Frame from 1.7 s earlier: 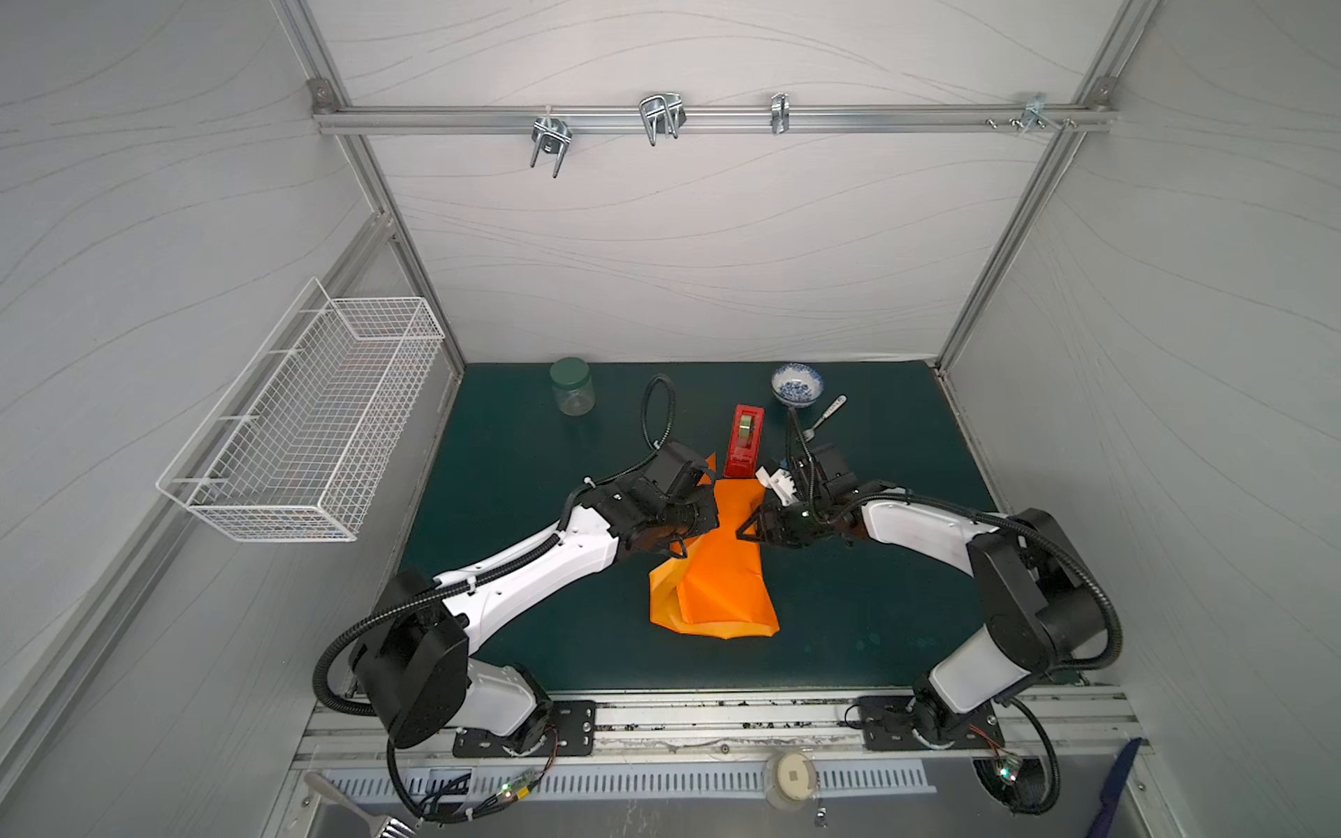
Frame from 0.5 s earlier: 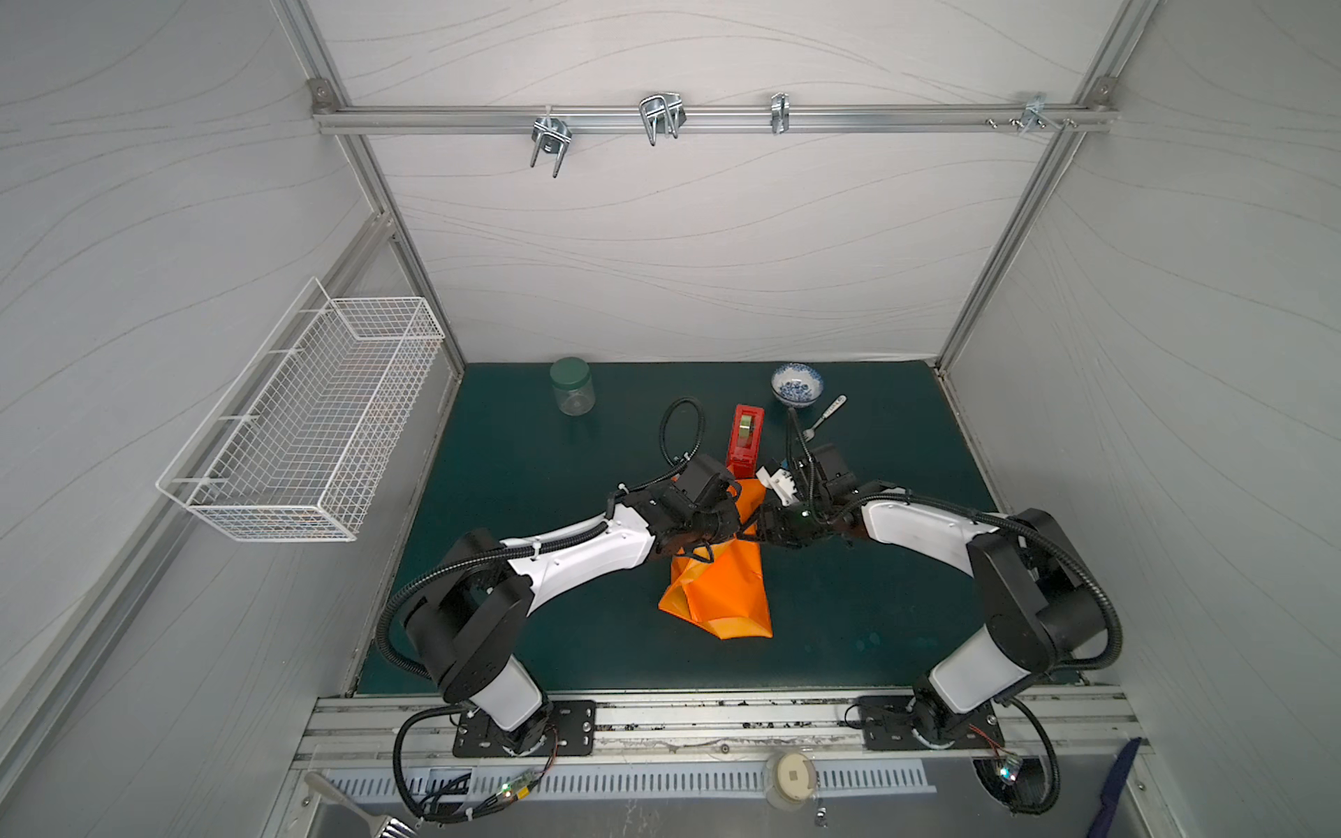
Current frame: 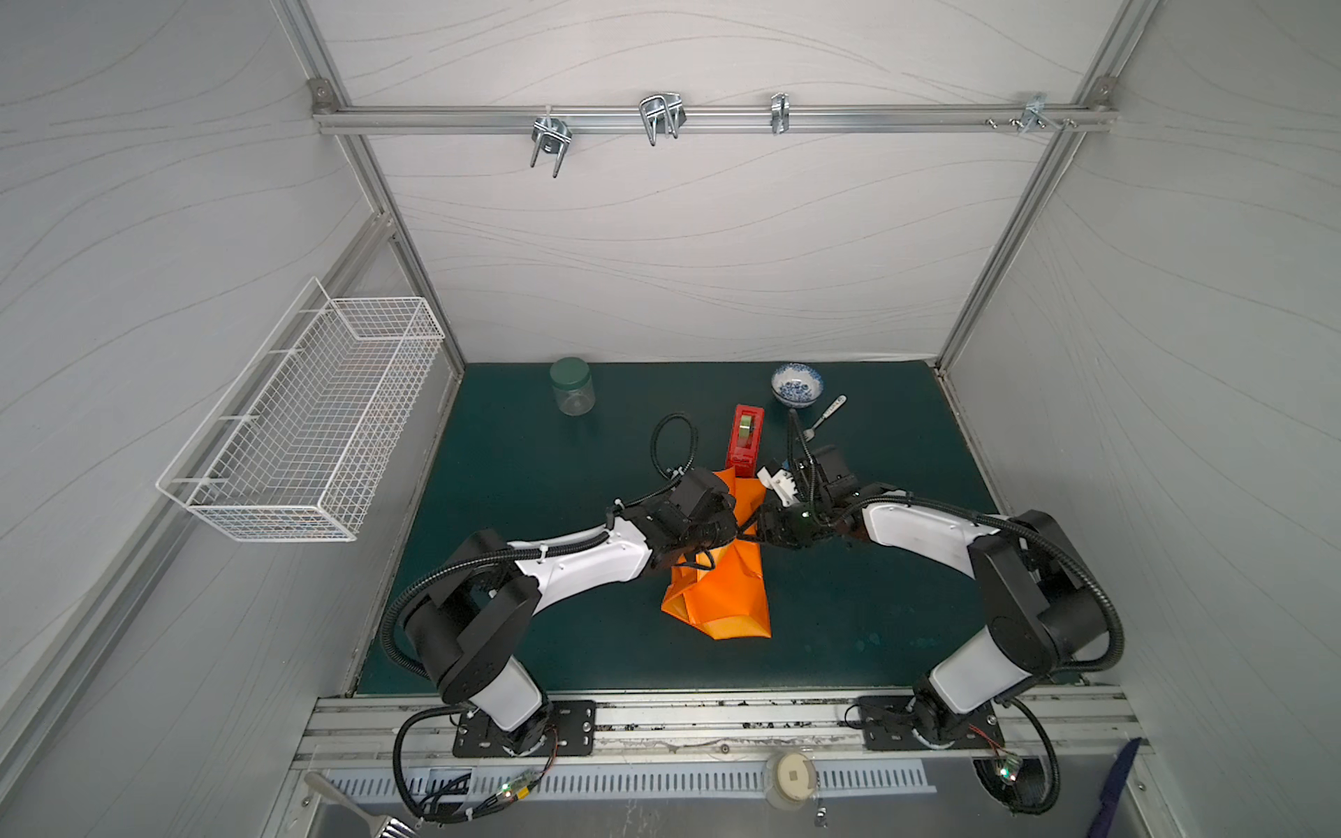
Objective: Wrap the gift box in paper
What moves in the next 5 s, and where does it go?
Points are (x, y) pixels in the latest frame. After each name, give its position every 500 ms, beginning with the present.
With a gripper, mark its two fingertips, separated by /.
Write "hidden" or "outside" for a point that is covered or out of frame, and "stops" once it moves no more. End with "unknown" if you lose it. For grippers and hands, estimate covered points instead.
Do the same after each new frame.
left gripper: (740, 522)/(738, 530) (741, 522)/(739, 530) (742, 522)/(740, 530) (744, 522)/(742, 530) (748, 513)/(746, 522) (752, 509)/(750, 517) (756, 507)/(754, 515) (756, 515)/(754, 524) (718, 532)/(716, 544) (689, 560)/(686, 574) (691, 586)/(685, 598)

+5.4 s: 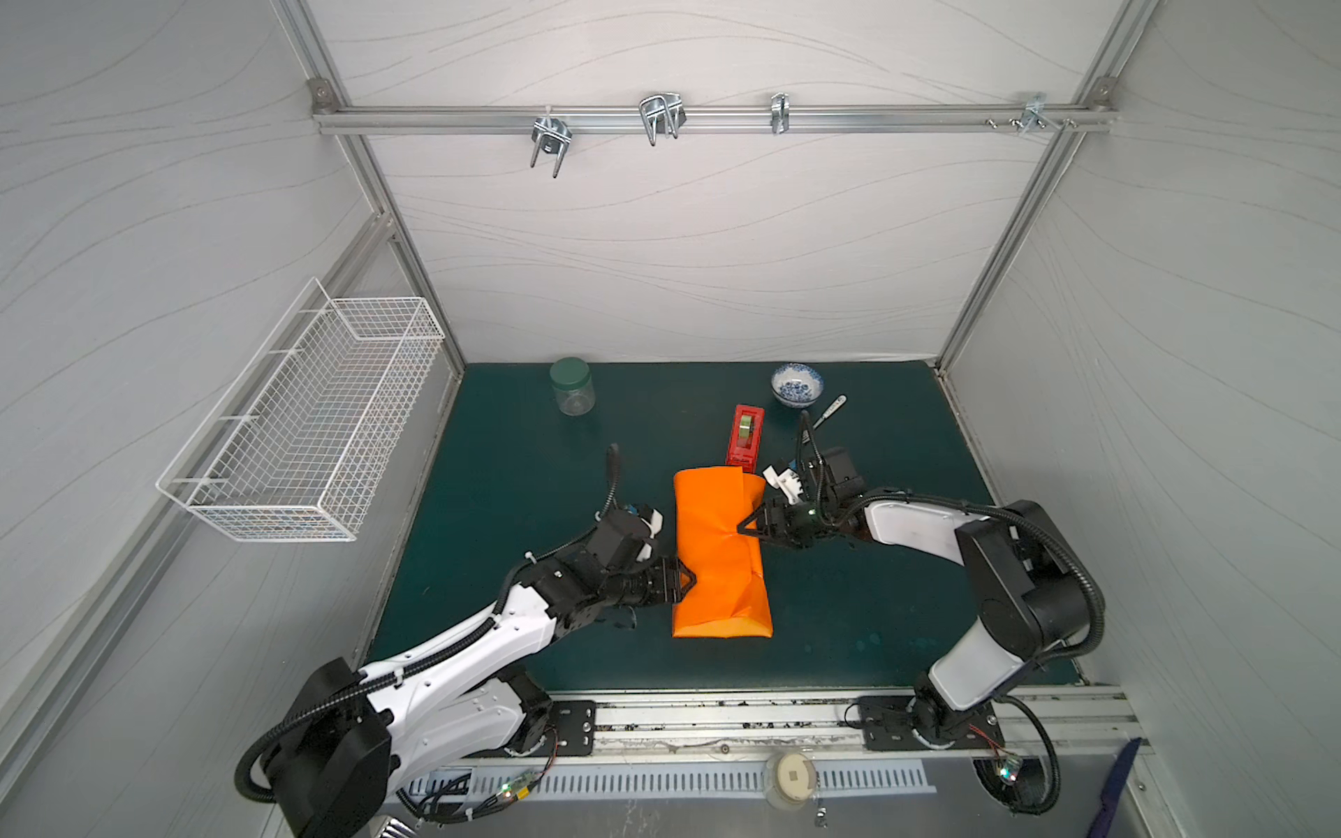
left gripper: (696, 576)/(694, 587) (698, 534)/(696, 543) (704, 534)/(702, 543) stops

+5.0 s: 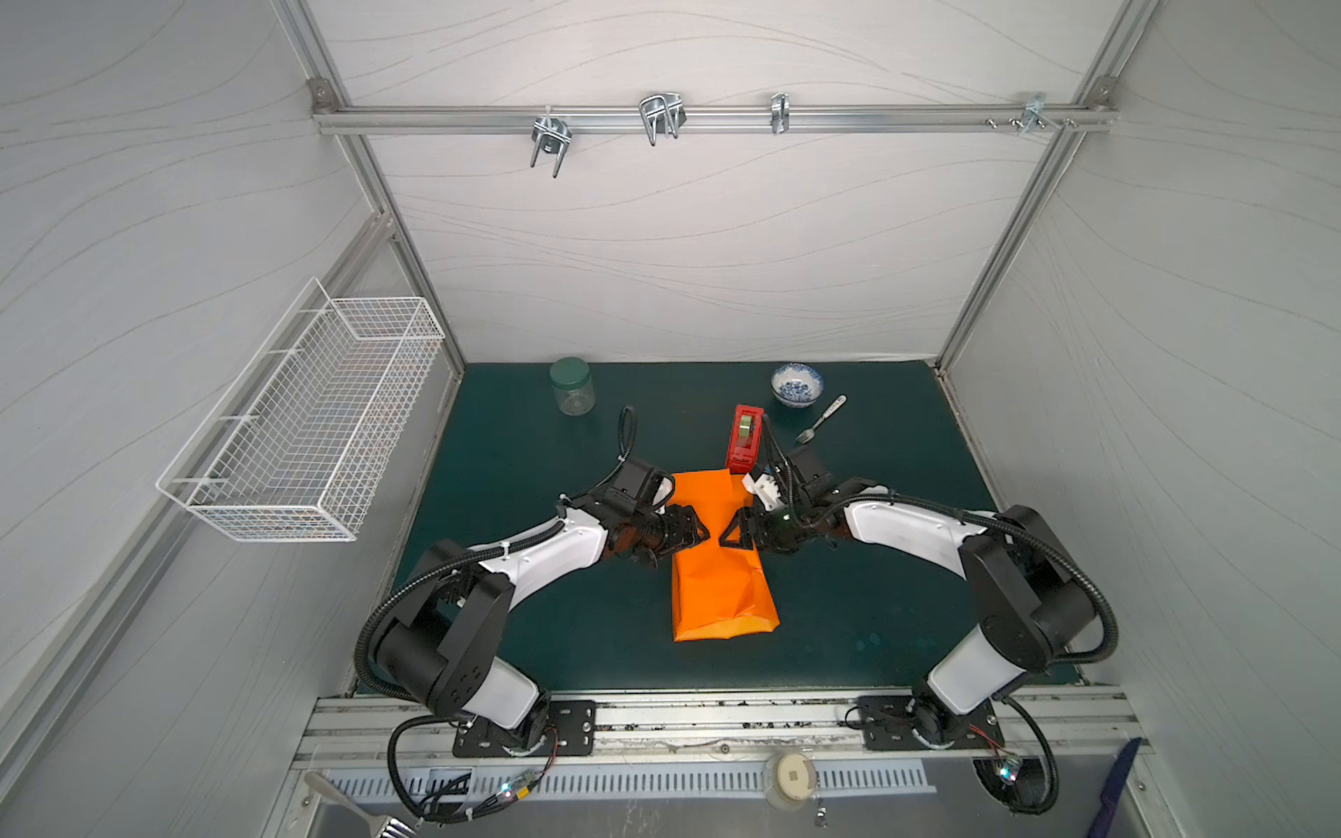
right gripper: (719, 541)/(721, 545) (722, 539)/(724, 545) (723, 538)/(726, 544) (726, 535)/(729, 541) (728, 532)/(732, 538) (725, 531)/(729, 537) (726, 525)/(729, 530) (739, 537)/(743, 543) (738, 559)/(743, 565) (731, 561)/(734, 567) (727, 546)/(730, 552)

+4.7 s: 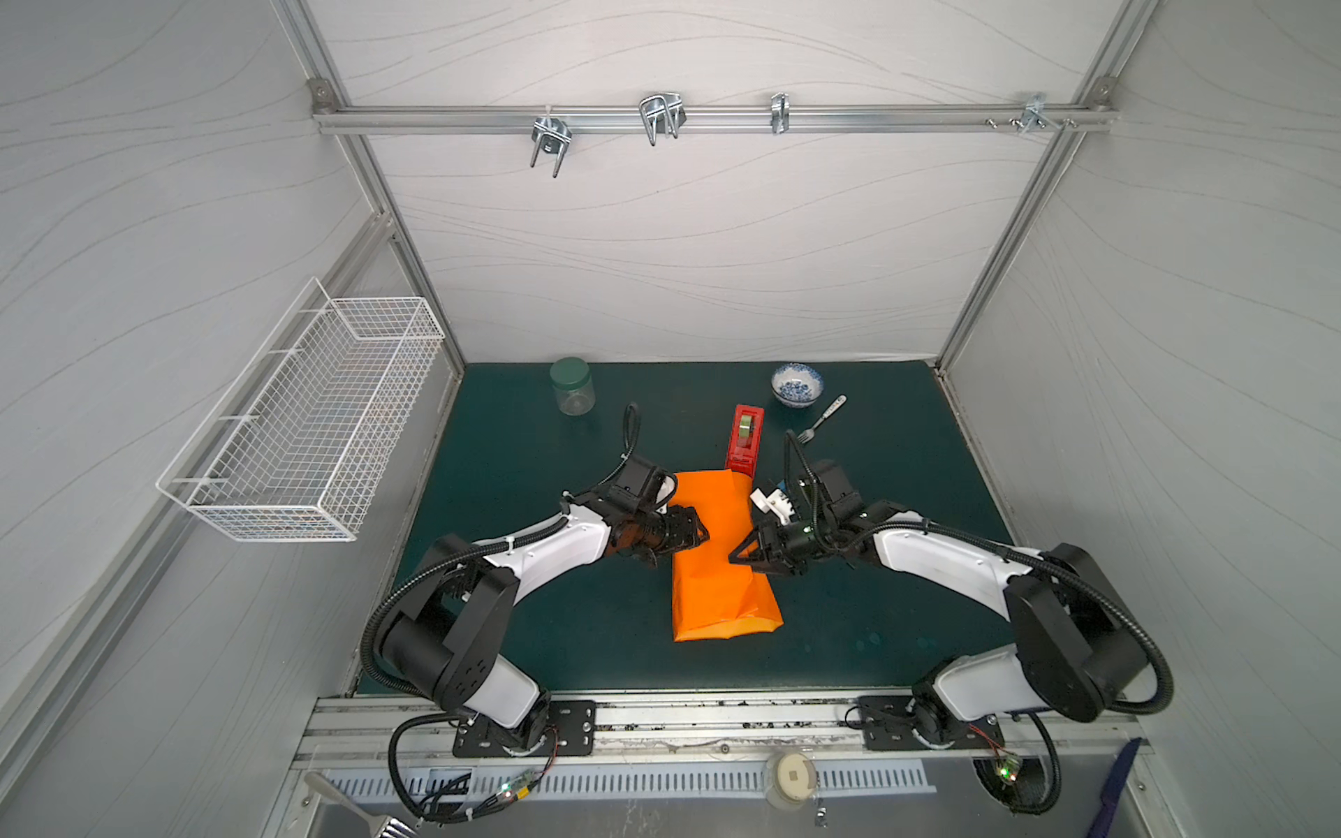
right gripper: (729, 557)/(731, 564) (725, 538)/(729, 545) (729, 522)/(731, 528) (730, 522)/(732, 528) (731, 521)/(733, 526) (731, 520)/(733, 526) (732, 519)/(734, 525) (735, 517)/(738, 524) (735, 517)/(738, 524) (740, 514)/(743, 520) (762, 510)/(764, 516)

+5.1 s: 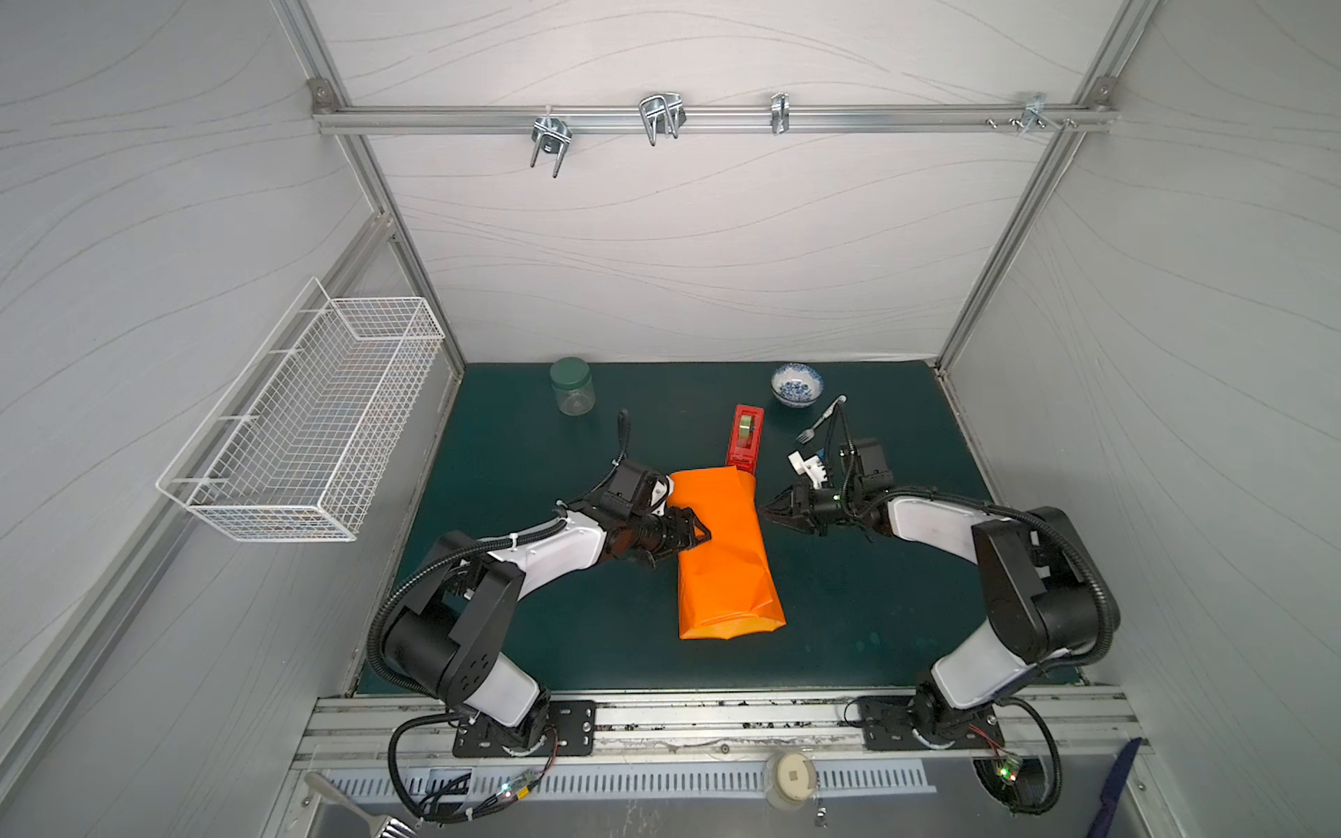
right gripper: (767, 509)/(769, 515) (755, 521)/(758, 527) (750, 520)/(752, 527) (750, 523)/(752, 530) (750, 527)/(752, 535) (750, 530)/(752, 541) (746, 530)/(748, 541) (746, 528)/(749, 537) (743, 523)/(746, 530) (728, 530)/(731, 535) (729, 536)/(733, 542)

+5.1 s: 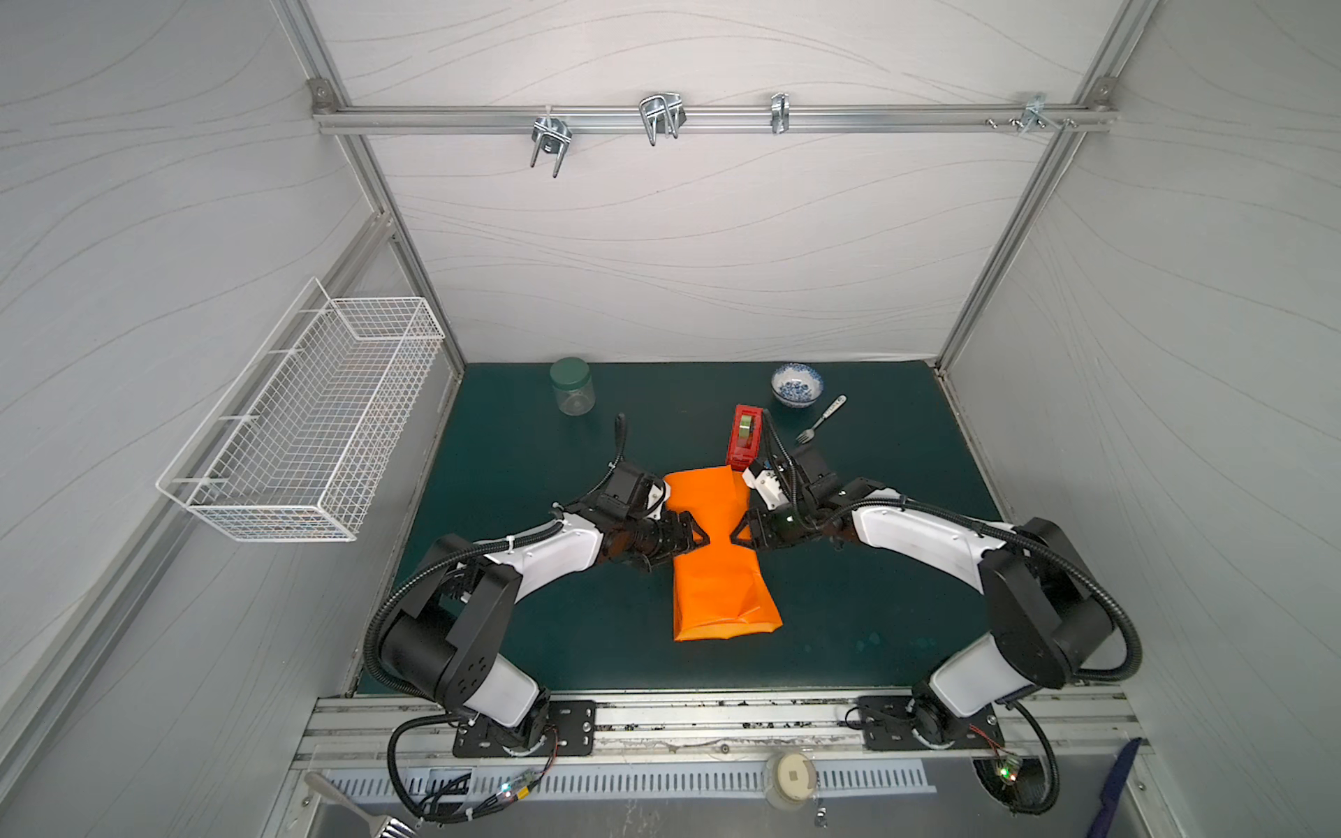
right gripper: (729, 536)/(733, 543) (731, 534)/(733, 541) (733, 532)/(738, 538) (735, 532)/(738, 538) (729, 540)/(733, 546) (721, 549)/(724, 555) (720, 544)/(722, 551) (713, 531)/(716, 537) (706, 525)/(709, 530) stops

